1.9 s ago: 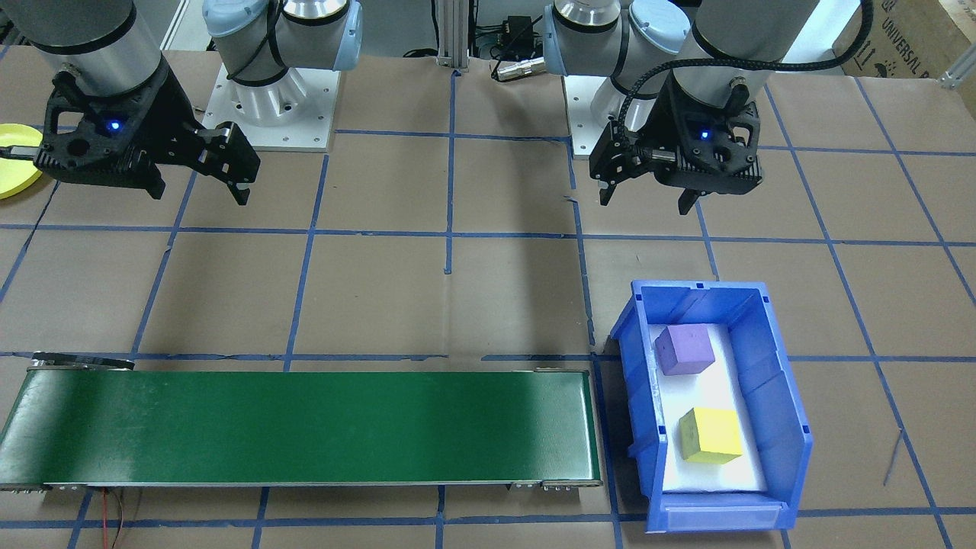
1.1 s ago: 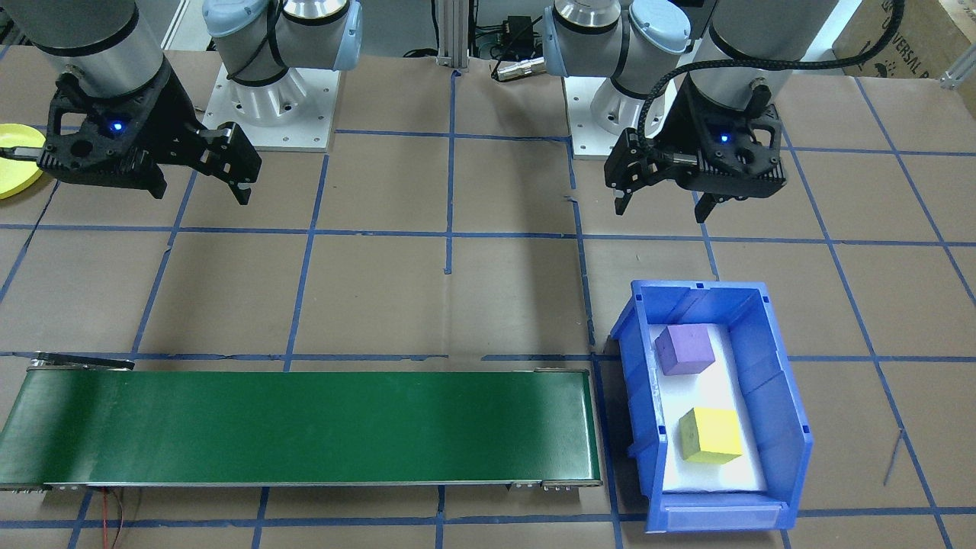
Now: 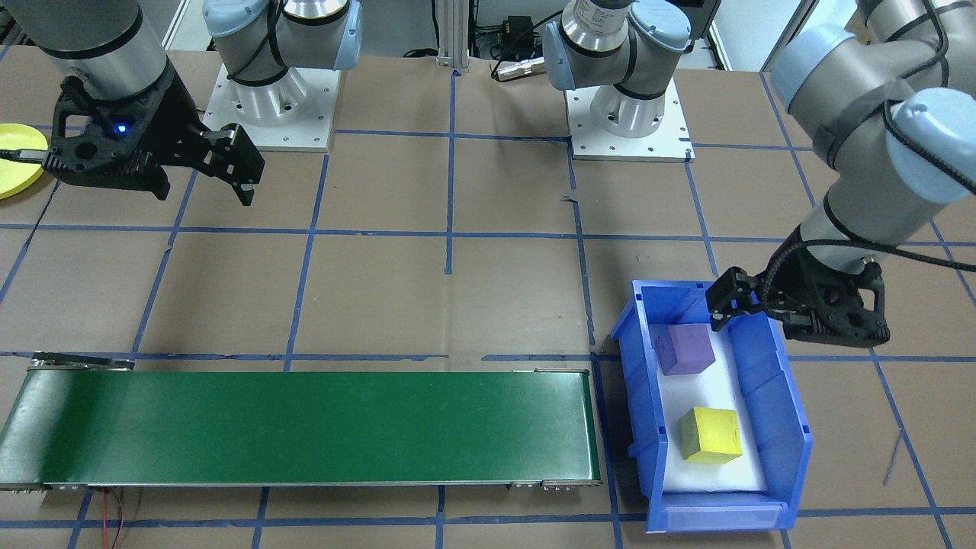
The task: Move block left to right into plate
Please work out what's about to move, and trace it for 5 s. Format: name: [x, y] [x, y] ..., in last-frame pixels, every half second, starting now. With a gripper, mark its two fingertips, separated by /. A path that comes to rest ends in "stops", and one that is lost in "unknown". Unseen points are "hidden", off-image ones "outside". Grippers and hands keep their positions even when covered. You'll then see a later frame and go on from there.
purple block: [685, 349] [685, 349] [693, 349] [706, 348] [719, 347] [695, 358] [642, 378] [589, 399] [550, 410] [523, 413] [496, 416]
robot's left gripper: [782, 341]/[715, 335] [744, 345]/[686, 346] [725, 344]/[672, 346] [694, 354]/[677, 355] [712, 355]/[706, 356] [707, 332]/[698, 331] [611, 374]/[603, 374] [597, 401]/[534, 400] [611, 404]/[544, 402] [717, 407]/[642, 403] [781, 420]/[709, 413]

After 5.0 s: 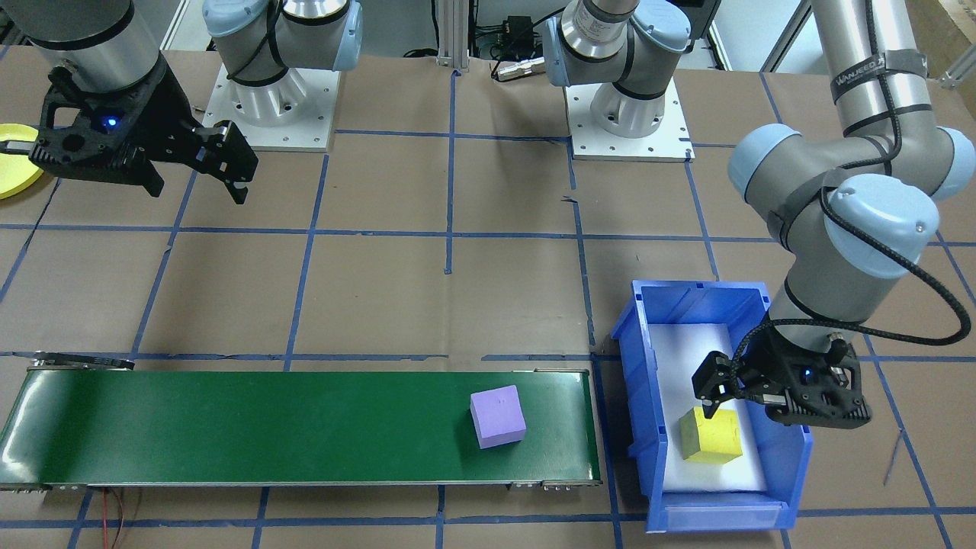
purple block: [497, 416] [474, 416] [451, 416] [427, 416] [404, 416] [382, 416] [360, 416] [335, 416] [311, 416] [285, 416] [258, 416]
yellow block: [711, 435] [711, 435] [710, 435] [709, 437] [718, 425] [669, 406] [584, 393] [558, 401] [533, 408] [507, 411] [482, 411]
robot's left gripper: [782, 419]/[709, 413] [760, 431]/[694, 421] [751, 439]/[688, 428] [723, 442]/[698, 437] [750, 438]/[723, 432] [684, 399]/[655, 389] [606, 398]/[561, 381] [611, 403]/[546, 381] [638, 385]/[568, 365] [710, 283]/[634, 272] [715, 213]/[641, 206]
robot's right gripper: [240, 198]/[161, 191] [239, 195]/[160, 189] [245, 203]/[167, 197] [253, 227]/[179, 222] [265, 264]/[193, 264] [233, 327]/[162, 329] [140, 372]/[81, 382] [115, 385]/[64, 398] [125, 378]/[77, 391] stops

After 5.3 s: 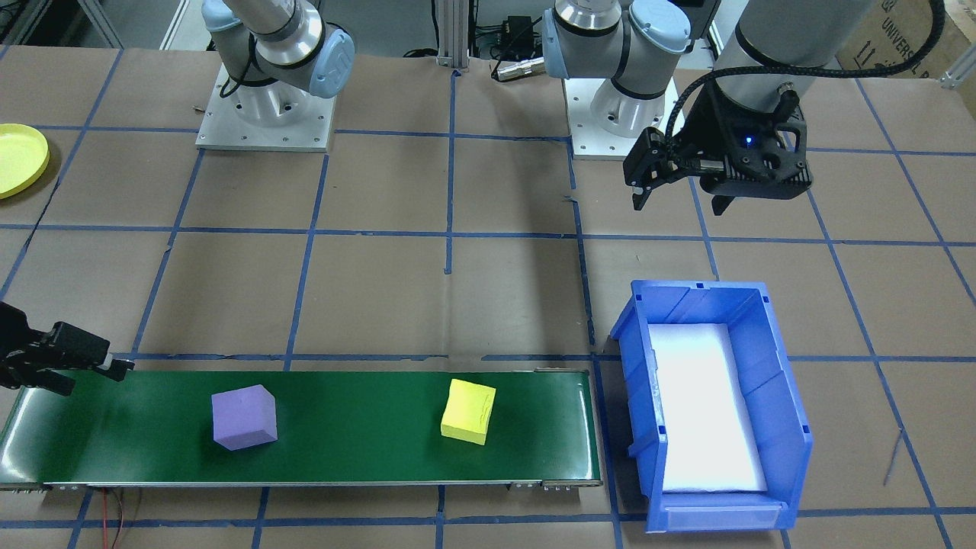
purple block: [244, 416] [219, 416] [193, 416] [166, 416] [146, 416] [127, 415] [83, 404] [30, 388] hidden hidden hidden
yellow block: [468, 412] [443, 412] [418, 412] [393, 412] [371, 412] [349, 412] [323, 412] [295, 412] [269, 412] [244, 412] [219, 412]
robot's left gripper: [713, 210]/[640, 205] [716, 208]/[642, 204] [736, 202]/[661, 203] stops
robot's right gripper: [124, 377]/[75, 391] [119, 379]/[70, 392] [111, 388]/[60, 400] [147, 398]/[94, 411] [156, 408]/[103, 420] [158, 404]/[115, 414] [135, 403]/[113, 407] [84, 392]/[59, 394] outside outside outside

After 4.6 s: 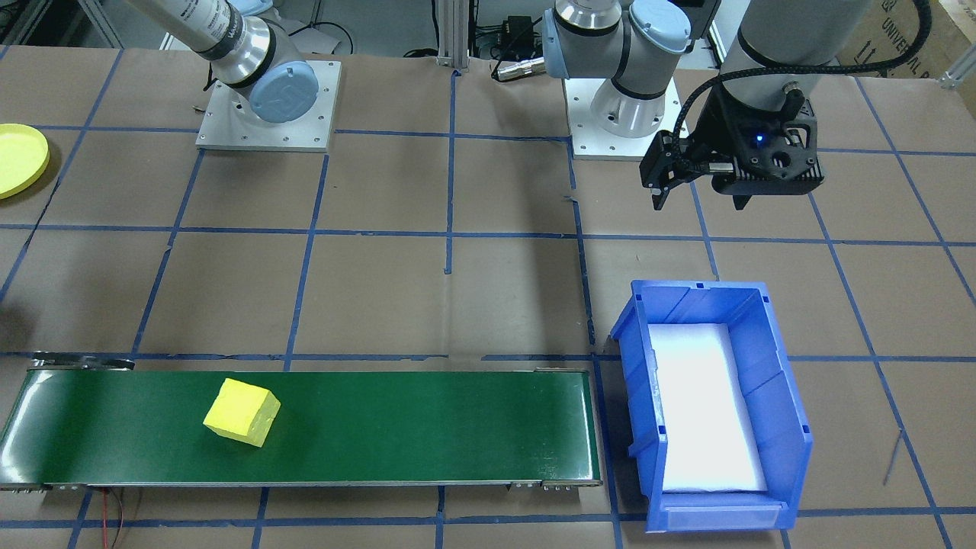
yellow block: [241, 412] [216, 412] [190, 412] [164, 412] [139, 412] [115, 412] [91, 412] [79, 413] [78, 415] [64, 394] [29, 341]
robot's left gripper: [735, 204]/[660, 205] [733, 207]/[659, 208] [734, 207]/[659, 208] [736, 211]/[661, 213] [733, 214]/[658, 216] [739, 220]/[663, 222] [737, 222]/[661, 223] [730, 224]/[655, 223] stops
robot's right gripper: outside outside outside outside outside [68, 382]/[8, 377] [98, 408]/[43, 401] [113, 415]/[60, 408] [110, 419]/[76, 415] [102, 419]/[76, 416] [62, 375]/[32, 375]

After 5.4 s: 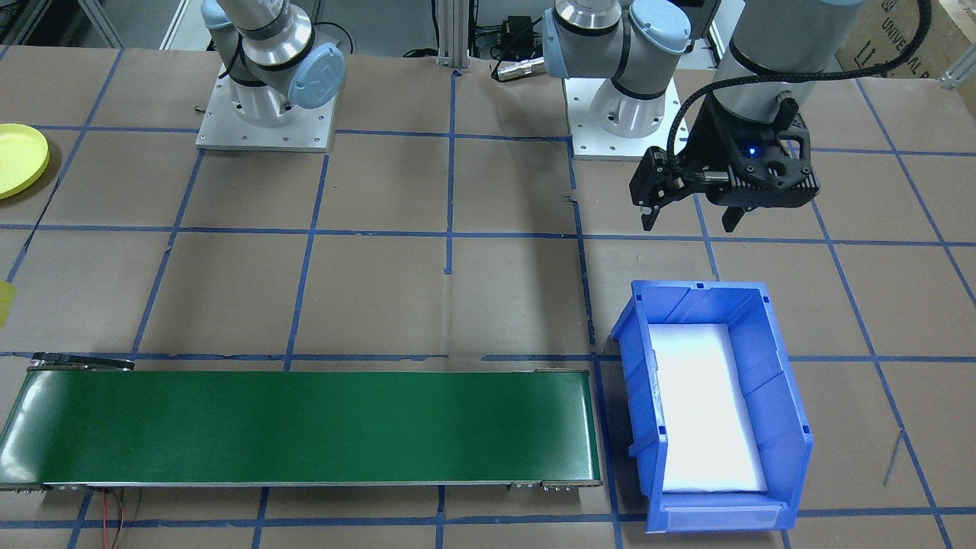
yellow block: [0, 299] hidden hidden hidden hidden [12, 146] stops
robot's right gripper: outside outside outside outside outside outside outside outside [66, 201]/outside [253, 201]/[180, 193] [295, 197]/[222, 188]

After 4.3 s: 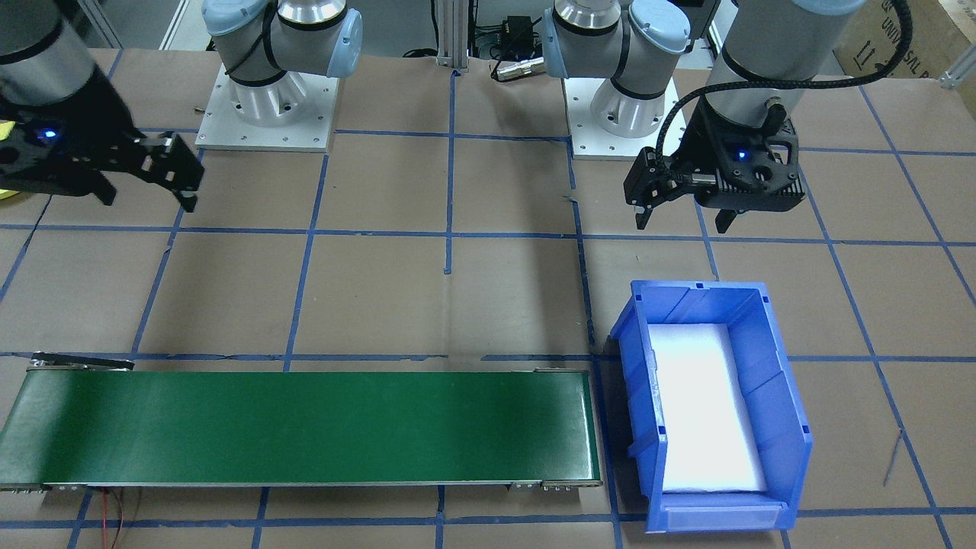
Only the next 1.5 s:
robot's right gripper: [190, 206]/[115, 200] [290, 197]/[218, 188] [296, 197]/[222, 188] [302, 190]/[224, 187]

